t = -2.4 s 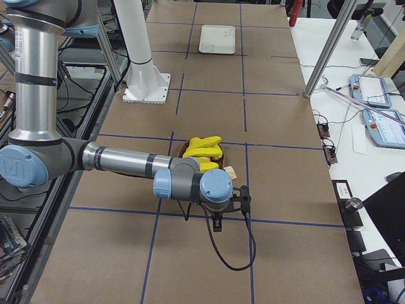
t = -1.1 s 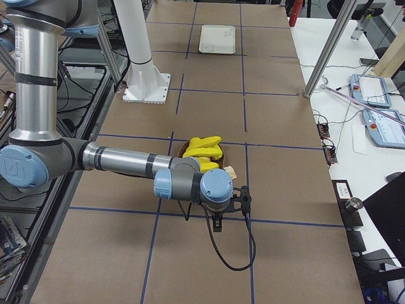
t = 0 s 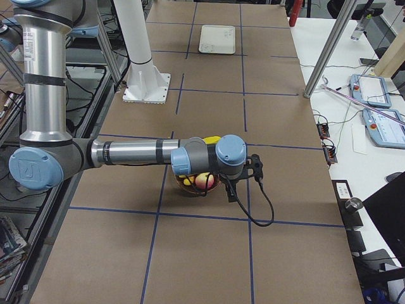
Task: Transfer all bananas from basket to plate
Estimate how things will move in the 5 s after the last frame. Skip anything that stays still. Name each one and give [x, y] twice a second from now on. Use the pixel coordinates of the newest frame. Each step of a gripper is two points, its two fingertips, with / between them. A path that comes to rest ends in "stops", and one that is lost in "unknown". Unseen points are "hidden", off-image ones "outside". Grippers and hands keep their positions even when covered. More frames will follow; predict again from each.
yellow banana: [199, 168] [199, 168] [199, 168] [199, 168] [199, 168] [199, 168] [199, 168] [200, 168] [196, 161] [189, 151] [197, 135]
robot's right gripper: [228, 175]/[231, 197] [212, 160]/[214, 181] [196, 155]/[197, 174] [192, 157]/[193, 175] [190, 162]/[191, 178] [189, 163]/[190, 178] [188, 166]/[188, 179] [188, 169]/[188, 176] [187, 162]/[187, 170] [184, 152]/[184, 160] [186, 136]/[187, 144]

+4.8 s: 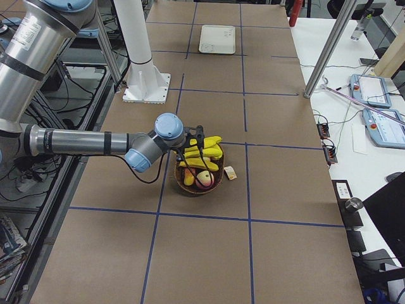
yellow banana: [186, 145] [210, 124] [225, 100] [234, 79] [228, 69] [222, 58] [220, 55] [219, 54] [219, 54] [221, 53] [224, 51]
robot's left gripper: outside/[223, 1] outside [235, 3]/[233, 7] [242, 21]/[244, 21] [236, 39]/[240, 36] [226, 49]/[231, 45] [220, 54]/[225, 49] [218, 58]/[222, 54] [219, 59]/[221, 57] [220, 59]/[222, 57] [225, 53]/[227, 53]
robot's right gripper: [183, 144]/[183, 152] [198, 125]/[199, 133] [220, 103]/[222, 110] [224, 77]/[224, 83] [214, 59]/[214, 66] [210, 56]/[210, 62] [208, 55]/[208, 62] [207, 55]/[207, 61] [207, 54]/[207, 60] [207, 46]/[207, 62] [212, 47]/[212, 63]

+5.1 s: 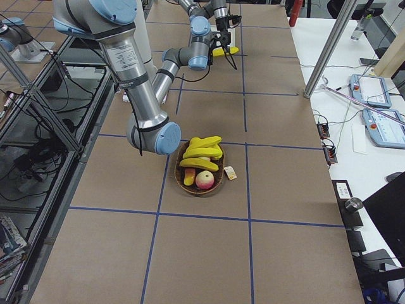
yellow banana: [224, 51] [223, 44] [221, 37] [220, 30] stops
robot's left gripper: [225, 52]/[227, 51] [218, 40]/[219, 42] [220, 34]/[221, 36] [222, 32]/[223, 35] [220, 29]/[221, 32] [220, 27]/[222, 33] [224, 18]/[226, 23] [227, 15]/[229, 20] stops
robot's right gripper: [213, 48]/[213, 64] [221, 54]/[221, 70] [228, 61]/[227, 78] [228, 67]/[227, 83] [228, 67]/[226, 83] [227, 69]/[225, 85] [226, 78]/[223, 95] [214, 108]/[214, 124] [204, 125]/[206, 140] [199, 130]/[202, 141] [198, 133]/[201, 144]

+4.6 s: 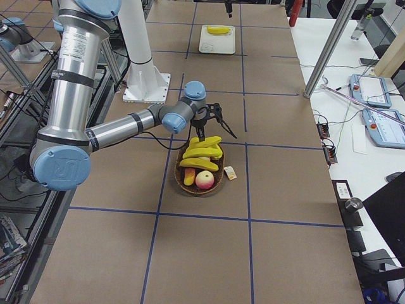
yellow banana: [205, 143] [205, 143] [205, 143] [205, 140] [204, 137] [203, 134] [207, 117] [214, 93] [219, 72] [216, 64] [213, 56]
robot's left gripper: [227, 15]/[229, 19] [227, 15]/[229, 19] [227, 15]/[229, 20] [227, 15]/[229, 20] [227, 15]/[229, 20] [228, 16]/[230, 20] [229, 16]/[231, 20] [234, 25]/[237, 28] [235, 32]/[240, 31] [227, 42]/[233, 38] [222, 49]/[228, 45]
robot's right gripper: [199, 130]/[201, 141] [197, 135]/[201, 146] [197, 138]/[200, 148] [197, 140]/[200, 150] [198, 142]/[200, 150] [197, 137]/[199, 144] [197, 120]/[199, 127] [212, 98]/[213, 104] [211, 70]/[212, 76] [207, 55]/[207, 62] [204, 54]/[204, 60]

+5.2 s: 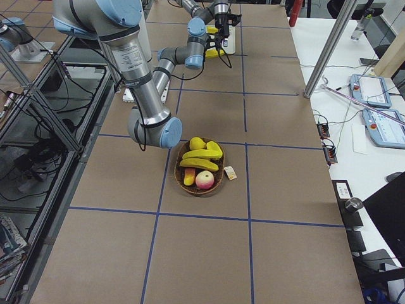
yellow banana: [212, 53] [211, 52] [210, 52] [212, 50] [217, 48] [221, 45] [220, 41] [219, 37] stops
robot's left gripper: [220, 52]/[225, 48] [215, 57]/[220, 54] [213, 58]/[217, 55] [214, 58]/[216, 57] [218, 58]/[220, 58] [223, 49]/[225, 50] [218, 37]/[219, 39] [219, 34]/[220, 37] [221, 33]/[222, 36] [224, 24]/[227, 30] [226, 23]/[228, 27]
robot's right gripper: [203, 53]/[204, 60] [203, 52]/[203, 58] [203, 51]/[203, 58] [203, 48]/[203, 58] [203, 44]/[204, 60] [207, 52]/[208, 68] [210, 57]/[210, 73] [210, 57]/[210, 72] [210, 57]/[210, 73] [210, 68]/[209, 83] [207, 87]/[206, 103]

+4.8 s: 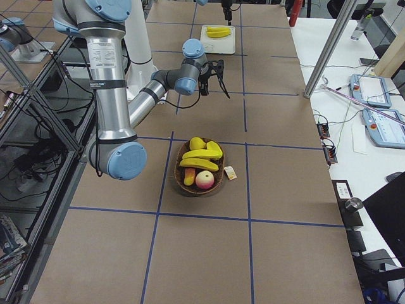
yellow banana: [202, 154] [202, 154] [202, 154] [202, 154] [202, 154] [202, 154] [202, 153] [202, 152] [204, 149] [207, 130] [220, 98]
robot's right gripper: [208, 78]/[207, 94] [203, 98]/[202, 114] [197, 120]/[196, 136] [198, 133]/[196, 149] [198, 138]/[196, 154] [196, 143]/[194, 159] [195, 145]/[194, 158] [195, 147]/[194, 156] [196, 147]/[196, 153] [196, 130]/[196, 137] [211, 97]/[212, 104]

